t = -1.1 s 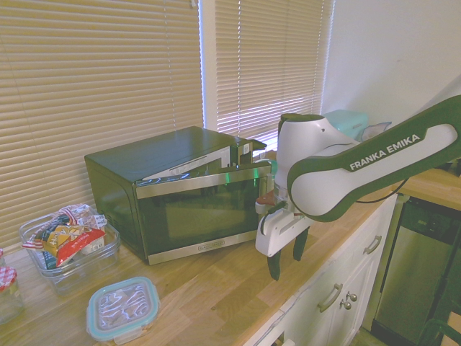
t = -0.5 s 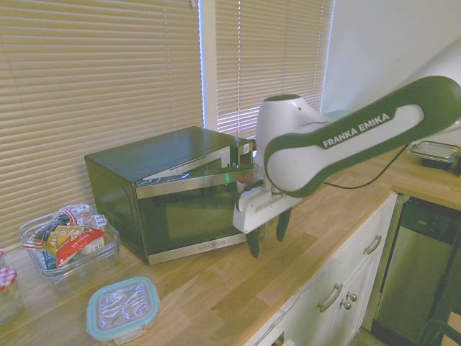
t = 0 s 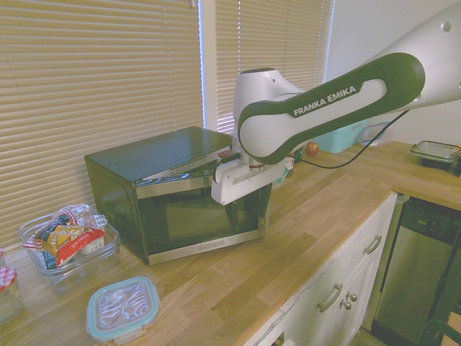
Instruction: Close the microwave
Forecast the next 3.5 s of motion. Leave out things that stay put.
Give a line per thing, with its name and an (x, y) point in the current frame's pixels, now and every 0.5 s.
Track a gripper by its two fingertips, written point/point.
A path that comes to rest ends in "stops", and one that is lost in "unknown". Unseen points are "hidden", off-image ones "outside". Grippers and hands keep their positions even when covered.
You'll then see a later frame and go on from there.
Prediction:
black microwave door: (206, 213) (204, 210) (202, 207) (196, 202) stops
gripper: (260, 214)/(237, 227) (250, 205)/(227, 216) (241, 192)/(218, 201) (227, 186)/(205, 195) (226, 182)/(205, 191) (227, 177)/(207, 185) (230, 176)/(210, 185) (249, 184)/(229, 194)

